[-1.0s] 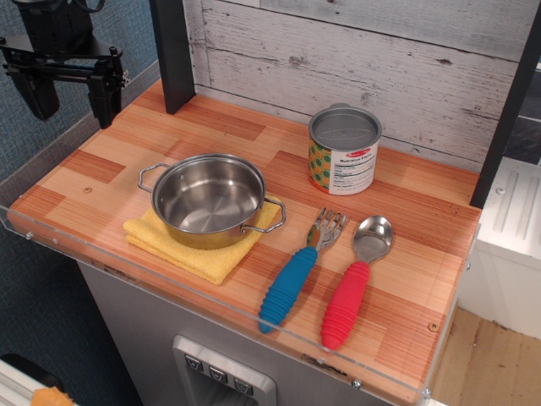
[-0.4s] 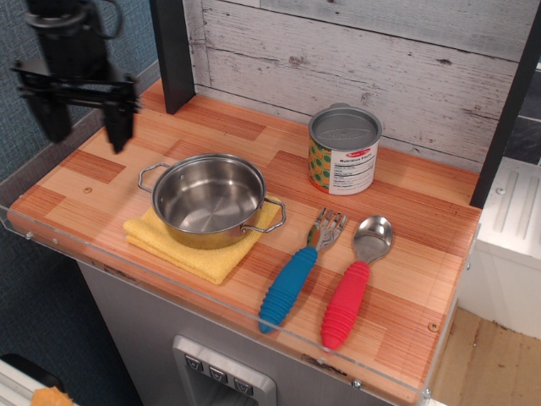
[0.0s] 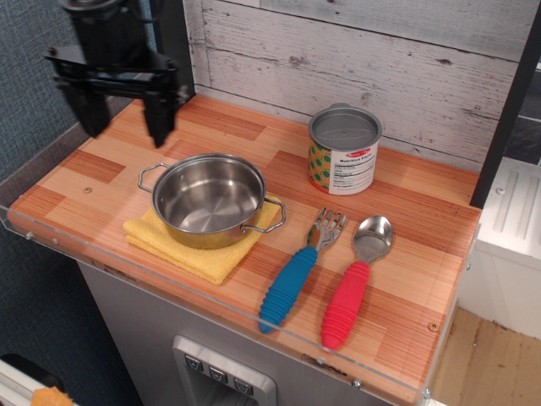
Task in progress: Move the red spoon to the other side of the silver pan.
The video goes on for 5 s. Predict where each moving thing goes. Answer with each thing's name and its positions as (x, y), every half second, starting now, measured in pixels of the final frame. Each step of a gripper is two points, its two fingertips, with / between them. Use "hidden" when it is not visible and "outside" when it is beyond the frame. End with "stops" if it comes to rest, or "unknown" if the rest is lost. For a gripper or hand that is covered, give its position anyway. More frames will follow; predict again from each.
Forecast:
red-handled spoon: (355, 282) (355, 282) (355, 282) (356, 282) (361, 283) (365, 284) (366, 283) (315, 246) (232, 189) (147, 147) (118, 140)
black robot gripper: (95, 136)/(158, 146) (178, 176)/(242, 193) (261, 211)/(327, 241) (313, 247)/(384, 272) (329, 271)/(392, 292) (343, 289)/(395, 307) (349, 290)/(382, 301) (300, 246)/(333, 258) (218, 188)/(251, 199) (137, 151)/(165, 160) (107, 142)/(131, 153)

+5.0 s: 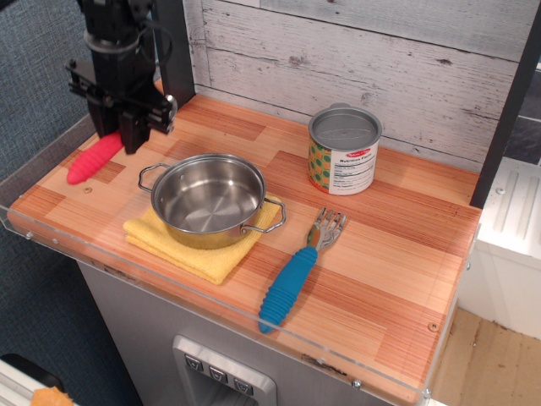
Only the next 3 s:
red-handled spoon: (118, 140) (108, 160) (109, 164) (112, 173) (113, 178) stops
black robot gripper: (107, 142)/(131, 153) (96, 163)/(119, 173) (96, 167)/(119, 178) (95, 172)/(121, 182) (78, 174)/(123, 189) (65, 138)/(116, 154) (118, 107)/(173, 121)

